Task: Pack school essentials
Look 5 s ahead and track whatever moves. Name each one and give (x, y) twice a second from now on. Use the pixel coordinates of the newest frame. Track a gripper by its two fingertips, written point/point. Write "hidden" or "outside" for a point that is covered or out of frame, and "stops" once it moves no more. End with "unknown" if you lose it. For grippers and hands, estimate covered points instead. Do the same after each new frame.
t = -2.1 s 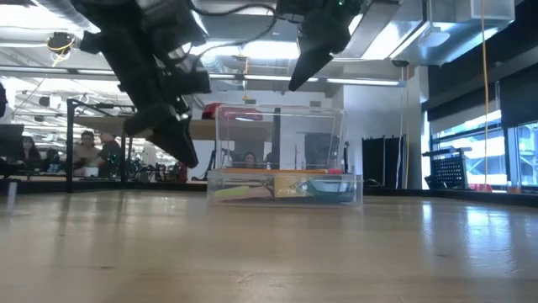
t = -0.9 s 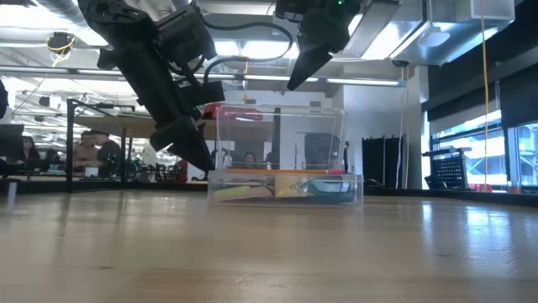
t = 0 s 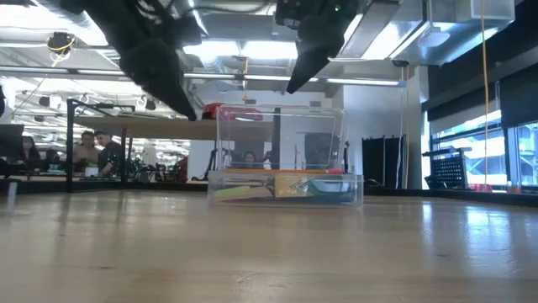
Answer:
clear plastic pencil box: (283, 158) (283, 159) (282, 159) (282, 158) (282, 158) (282, 162) (282, 173) (281, 183) (275, 183) stops
robot's left gripper: (197, 123)/(196, 123) (200, 110)/(200, 110) (200, 110)/(200, 110) (200, 110)/(201, 110) (200, 110)/(201, 110) (204, 107)/(205, 106) (207, 105)/(207, 104) (213, 99)/(214, 98) (224, 123)/(224, 122) (221, 158)/(220, 159) (220, 168)/(218, 170)
robot's right gripper: (290, 92)/(290, 92) (288, 103)/(288, 104) (288, 107)/(287, 108) (280, 93)/(279, 95) (289, 109)/(289, 107) (296, 120)/(294, 120) (295, 147)/(293, 147) (294, 164)/(292, 163) (288, 163)/(286, 162) (288, 163)/(286, 162) (286, 168)/(284, 167)

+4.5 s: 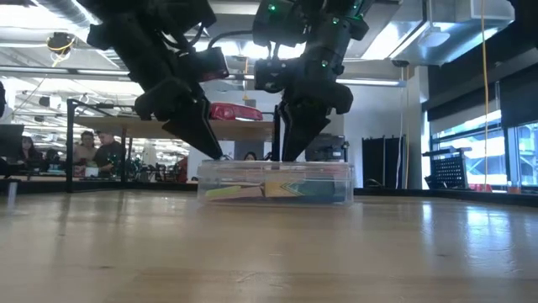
robot's left gripper: (221, 158)/(220, 159) (220, 168)/(218, 170) (219, 172)/(218, 173) (219, 173)/(217, 174) (219, 173)/(218, 174) (234, 162)/(231, 162) (238, 154)/(235, 154) (236, 177)/(232, 178) stops
robot's right gripper: (288, 163)/(286, 162) (286, 168)/(284, 167) (286, 171)/(283, 170) (293, 153)/(290, 153) (297, 173)/(294, 173) (296, 174)/(293, 174) (294, 174)/(291, 173) (293, 173)/(290, 173) (295, 161)/(290, 161) (297, 163)/(291, 162) (291, 159)/(286, 158)

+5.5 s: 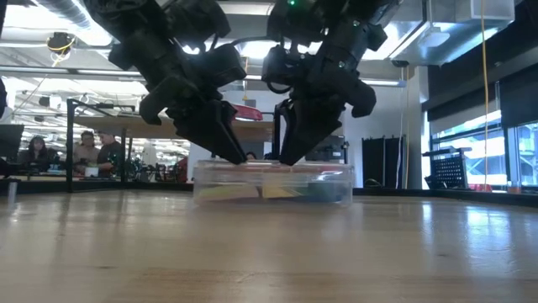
clear plastic pencil box: (272, 184) (260, 183) stops
robot's left gripper: (236, 177)/(232, 178) (231, 159)/(227, 160) (235, 127)/(232, 126) (207, 68)/(207, 68) (167, 38)/(167, 38) (135, 18)/(135, 18) (128, 22)/(128, 22) (127, 26)/(127, 26) (128, 29)/(128, 29) (139, 79)/(139, 79) (142, 85)/(142, 85)
robot's right gripper: (289, 168)/(285, 167) (286, 159)/(282, 158) (288, 129)/(284, 130) (294, 79)/(294, 80) (312, 27)/(312, 28) (346, 27)/(346, 27) (379, 6)/(379, 6) (407, 14)/(407, 14) (426, 32)/(426, 32) (425, 54)/(425, 54) (416, 80)/(416, 80)

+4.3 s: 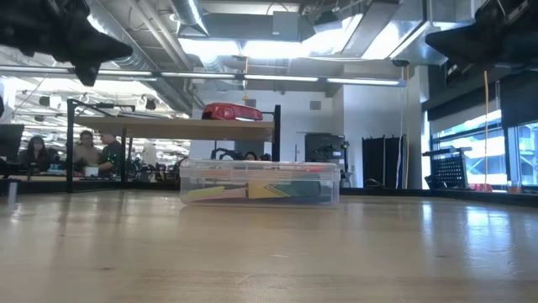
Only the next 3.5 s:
robot's left gripper: (133, 51)/(133, 51) (142, 84)/(142, 84) stops
robot's right gripper: (426, 39)/(426, 39) (417, 76)/(416, 77) (417, 81)/(416, 82) stops

